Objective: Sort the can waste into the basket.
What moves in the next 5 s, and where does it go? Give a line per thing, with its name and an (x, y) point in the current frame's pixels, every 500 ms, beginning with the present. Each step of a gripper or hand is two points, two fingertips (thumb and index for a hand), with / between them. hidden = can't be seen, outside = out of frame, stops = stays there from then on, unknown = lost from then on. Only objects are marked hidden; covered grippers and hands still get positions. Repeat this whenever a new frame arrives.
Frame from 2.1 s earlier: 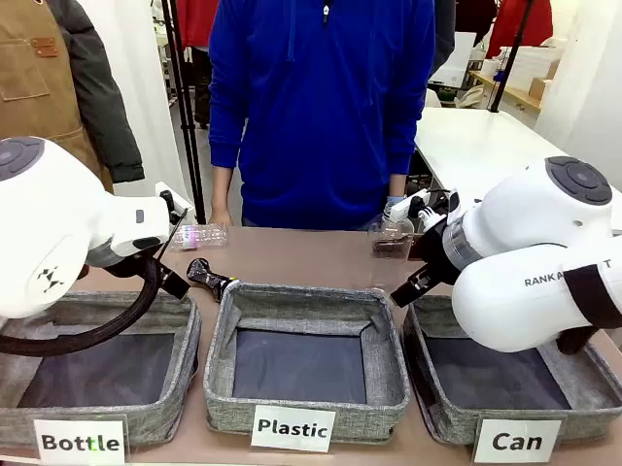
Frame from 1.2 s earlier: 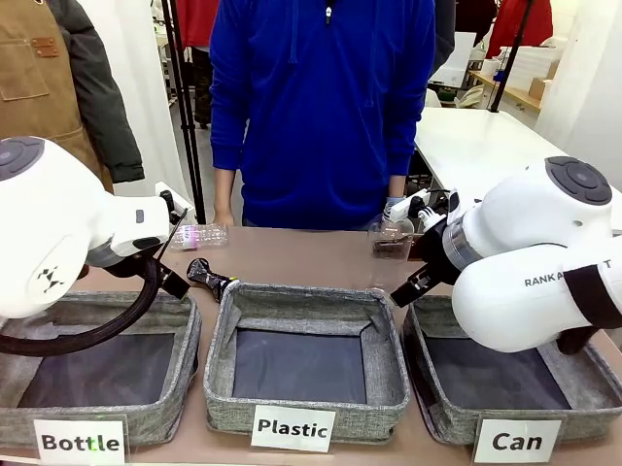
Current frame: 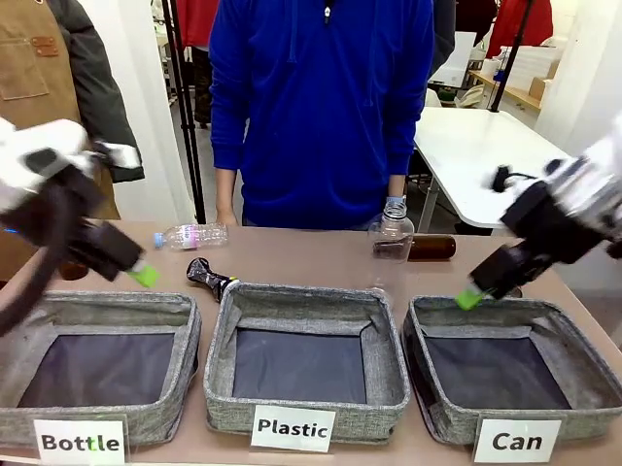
large clear plastic bottle: (390, 256) (390, 256) (390, 256) (390, 256) (373, 243) (352, 249) (330, 259) (306, 379) stops
hand on the left: (236, 236)/(228, 249) (236, 236)/(228, 249) (236, 236)/(228, 249) (237, 236)/(229, 249) (237, 235)/(229, 249) (238, 234)/(230, 248) (238, 233)/(230, 247) (241, 229)/(233, 243) (257, 228)/(249, 242) (269, 228)/(262, 242) (245, 233)/(239, 247)
hand on the right: (380, 235)/(386, 249) (379, 234)/(385, 249) (369, 221)/(384, 241) (365, 217)/(408, 250) (361, 212)/(382, 250) (351, 227)/(345, 261) (339, 248)/(305, 274) (349, 270)/(305, 274) (355, 196)/(336, 202) (377, 227)/(385, 237) (359, 234)/(366, 248)
robot's left gripper: (157, 284)/(124, 277) outside outside outside outside (109, 228)/(86, 238) (126, 229)/(103, 239) (41, 225)/(41, 243) (35, 236)/(39, 252) (178, 263)/(156, 263) (205, 259)/(173, 248)
robot's right gripper: (490, 293)/(459, 300) outside outside stops

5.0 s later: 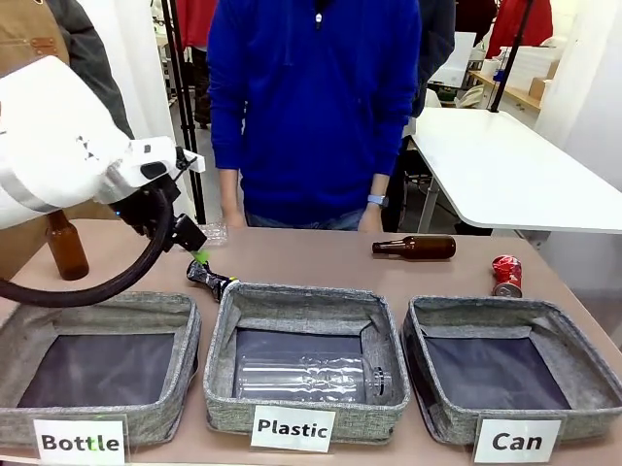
small plastic bottle with blue cap: (191, 237) (191, 237) (191, 237) (191, 237) (191, 237) (195, 236) (204, 234) (259, 205) (296, 216) (302, 258) (304, 337)
hand on the left: (245, 233)/(239, 247) (234, 234)/(228, 249) (235, 234)/(229, 249) (243, 230)/(237, 243) (252, 213)/(244, 222) (248, 202)/(238, 211) (230, 213)/(221, 233) (271, 197)/(262, 224) (295, 200)/(313, 227) (304, 241)/(313, 272) (305, 235)/(324, 243)
hand on the right: (359, 234)/(366, 248) (354, 234)/(362, 248) (356, 234)/(364, 248) (361, 234)/(369, 248) (370, 234)/(377, 248) (377, 235)/(383, 249) stops
robot's left gripper: (205, 259)/(173, 248) (210, 257)/(176, 246) (220, 264)/(209, 237) (188, 279)/(216, 252) (179, 282)/(214, 257) (173, 266)/(208, 239) (21, 266)/(66, 224) outside/(8, 245) (62, 251)/(86, 212) (98, 240)/(119, 208) (41, 256)/(63, 221)

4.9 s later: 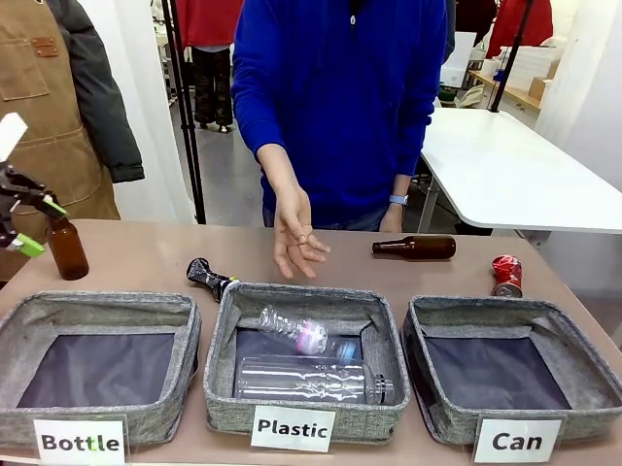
small plastic bottle with blue cap: (306, 334) (296, 349) stops
crushed black Pepsi can: (213, 279) (213, 279) (213, 279) (213, 279) (213, 279) (213, 279) (222, 277) (220, 276) (181, 249) (128, 241) (114, 259)
brown glass bottle: (415, 248) (415, 248) (415, 248) (415, 248) (415, 248) (415, 248) (415, 248) (415, 248) (415, 248) (400, 236) (363, 204)
hand on the left: (304, 242)/(328, 250) (310, 207)/(305, 215) (250, 230)/(243, 244) (247, 233)/(240, 246) (244, 235)/(238, 249) (246, 236)/(239, 249) (249, 236)/(242, 249) (261, 236)/(255, 249) (265, 235)/(258, 249) (269, 233)/(263, 246) (277, 230)/(271, 242)
hand on the right: (380, 234)/(387, 248) (374, 234)/(381, 248) (363, 234)/(369, 248) (363, 234)/(370, 248) (363, 234)/(370, 248) (365, 234)/(372, 248) (372, 235)/(379, 249) (381, 218)/(385, 229) (394, 223)/(406, 242) (391, 229)/(391, 245) (375, 200)/(348, 204)
robot's left gripper: (43, 252)/(65, 218) (77, 250)/(101, 215) (170, 250)/(193, 221) (193, 276)/(218, 250) (199, 294)/(220, 271) (208, 293)/(219, 279) (211, 286)/(218, 278) (209, 286)/(215, 278) (182, 265)/(190, 258) (90, 301)/(99, 289) (103, 298)/(111, 287)

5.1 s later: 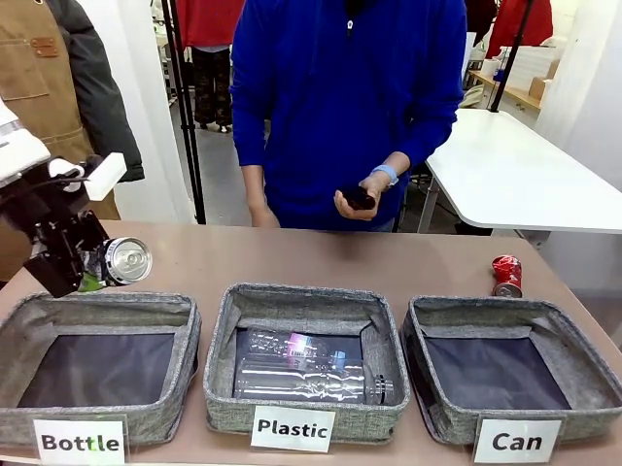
crushed black Pepsi can: (111, 263) (200, 262) (214, 244) hidden hidden hidden hidden (75, 227) (248, 256) (420, 285) (524, 304)
brown glass bottle: (356, 197) (345, 193) (331, 194) (257, 260) (183, 325) (136, 364) (131, 364) stops
hand on the left: (279, 229)/(272, 242) (322, 174)/(318, 204) (340, 185)/(326, 209) (269, 247)/(247, 272) (197, 308)/(169, 336) (173, 321)/(145, 344) (221, 261)/(203, 269) (257, 214)/(248, 211) (250, 221)/(241, 225) (243, 229)/(235, 238) (239, 233)/(231, 247)
hand on the right: (372, 194)/(339, 196) (361, 192)/(328, 192) (345, 182)/(329, 214) (359, 200)/(351, 223) (373, 218)/(373, 233) (378, 230)/(383, 240) (369, 232)/(375, 244) (363, 234)/(368, 248) outside outside outside
robot's left gripper: (104, 296)/(113, 285) (184, 294)/(188, 283) (199, 279)/(202, 268) (61, 278)/(63, 267) outside outside outside (114, 266)/(109, 261) (362, 272)/(350, 265) (449, 312)/(436, 303) (508, 337)/(495, 327)

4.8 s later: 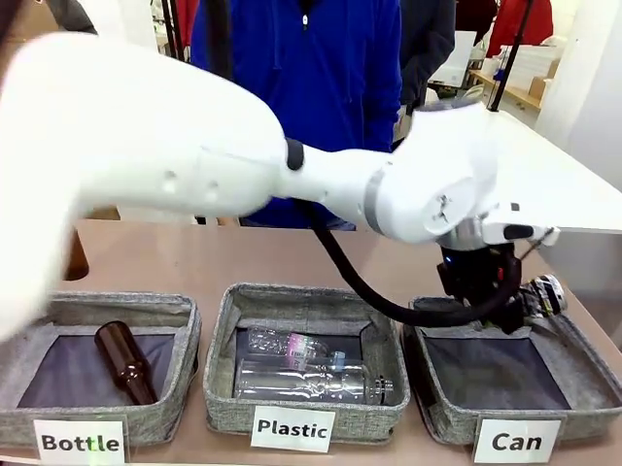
crushed black Pepsi can: (524, 302) (525, 308) (527, 315) (521, 391) stops
brown glass bottle: (64, 238) hidden hidden hidden (64, 238) (150, 229) (244, 195) (286, 174) (201, 218) (84, 316) (73, 335)
hand on the left: (239, 233)/(231, 247) outside outside outside (81, 250)/(36, 245) (170, 238)/(155, 233) (260, 189)/(259, 200) (300, 158)/(310, 178) (222, 202)/(224, 222) (122, 290)/(75, 306) (166, 259)/(136, 271)
hand on the right: outside outside outside outside (364, 233)/(371, 247) (375, 236)/(382, 249) (393, 243)/(400, 256) (400, 247)/(406, 260) (385, 246)/(391, 259) (370, 243)/(376, 257) (368, 244)/(374, 258)
robot's left gripper: (491, 330)/(478, 320) (510, 339)/(496, 328) (515, 341)/(489, 321) (523, 341)/(480, 309) (501, 301)/(449, 283) (326, 213)/(284, 231) (52, 162)/(60, 220) outside outside outside outside
robot's right gripper: outside outside outside outside outside outside (618, 281)/outside (595, 264)/(614, 201) (600, 265)/outside stops

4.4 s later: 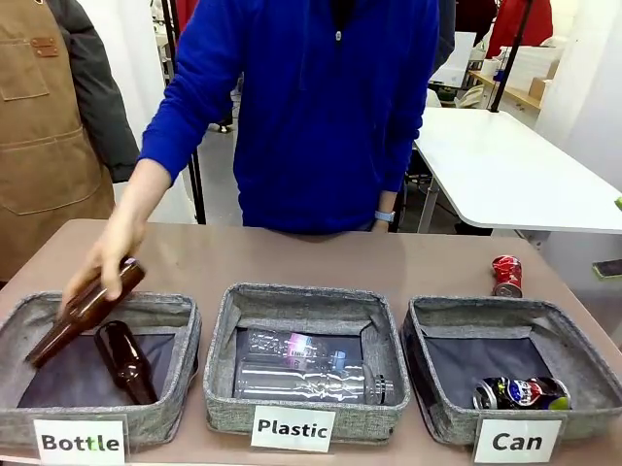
brown glass bottle: (87, 313) (75, 332) (64, 351) (54, 366) stops
hand on the left: (113, 296)/(63, 313) (157, 265)/(124, 278) (202, 234)/(184, 243) (236, 213)/(231, 220) (230, 232)/(223, 245) (222, 237)/(215, 250) (220, 237)/(213, 250) (228, 236)/(221, 249) (242, 235)/(235, 248) (265, 234)/(258, 247) (281, 233)/(274, 246)
hand on the right: (370, 243)/(376, 256) (368, 244)/(374, 257) (366, 245)/(372, 258) (362, 246)/(368, 259) (353, 243)/(359, 257) (351, 240)/(358, 253) (353, 240)/(360, 253) (355, 240)/(362, 253) (364, 240)/(371, 254) (384, 241)/(391, 255) (398, 242)/(405, 256)
robot's left gripper: outside outside outside outside (48, 253)/(62, 297) (122, 277)/(126, 318) (113, 276)/(119, 317) stops
robot's right gripper: (600, 265)/outside (600, 265)/outside (600, 266)/(617, 206) (581, 215)/(550, 188) (573, 225)/(532, 212) (579, 227)/(539, 213) (582, 230)/(536, 225) (572, 236)/(524, 235) (548, 269)/(502, 261) (545, 278)/(500, 268) (531, 289)/(488, 278)

